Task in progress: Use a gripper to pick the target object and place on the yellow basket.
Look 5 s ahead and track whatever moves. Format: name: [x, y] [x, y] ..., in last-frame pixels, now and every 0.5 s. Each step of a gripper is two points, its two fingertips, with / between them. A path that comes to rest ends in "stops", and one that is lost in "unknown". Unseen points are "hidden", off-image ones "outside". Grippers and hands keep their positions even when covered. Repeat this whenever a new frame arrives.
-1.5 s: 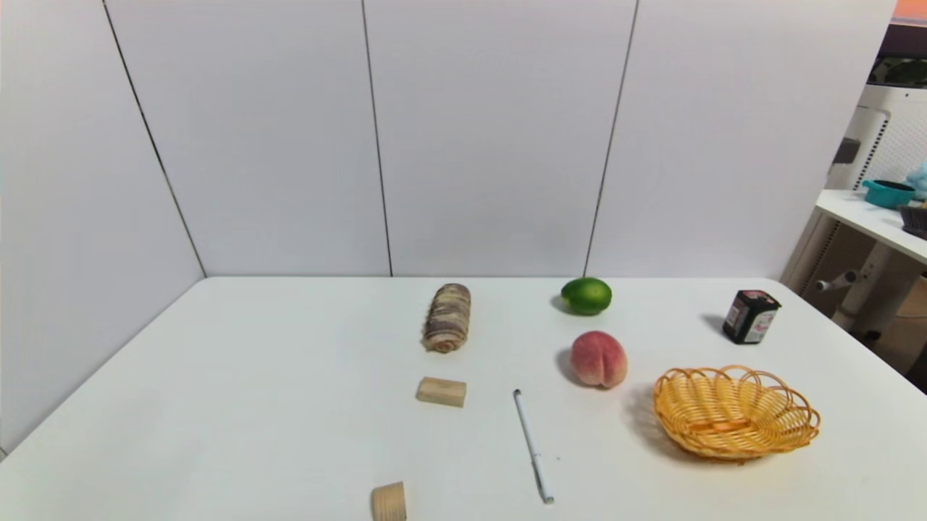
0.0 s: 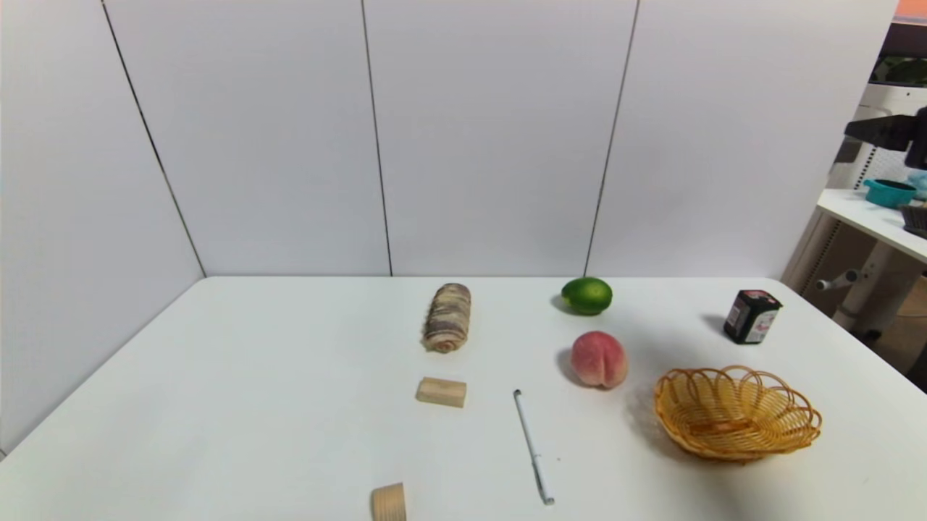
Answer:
small black box: [750, 316] [750, 316] [750, 316] [750, 316] [750, 316] [749, 315] [758, 301] [775, 265] [784, 331] [782, 374] [760, 402]
robot's right gripper: [851, 129]/outside [768, 204]/[846, 209] [737, 260]/[805, 263] [719, 301]/[782, 302] [713, 311]/[774, 311] [730, 311]/[757, 311] [739, 298]/[767, 298] [752, 254]/[783, 253] [752, 321]/[783, 315] [757, 381]/[788, 374] [737, 393]/[775, 383]

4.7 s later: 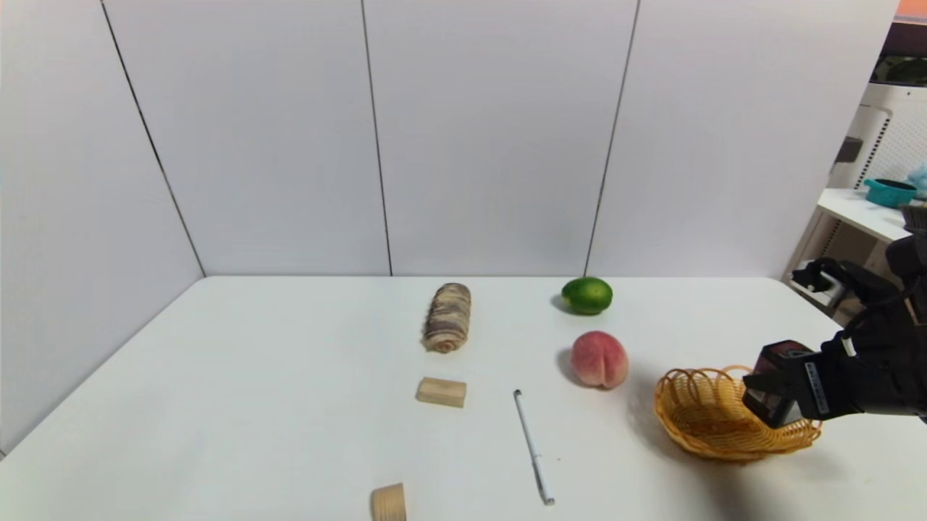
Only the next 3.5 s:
small black box: [779, 384] [751, 411] stops
robot's right gripper: [748, 378]/[779, 371] [733, 397]/[779, 385] [735, 339]/[797, 328] [810, 262]/[888, 249] outside outside outside outside

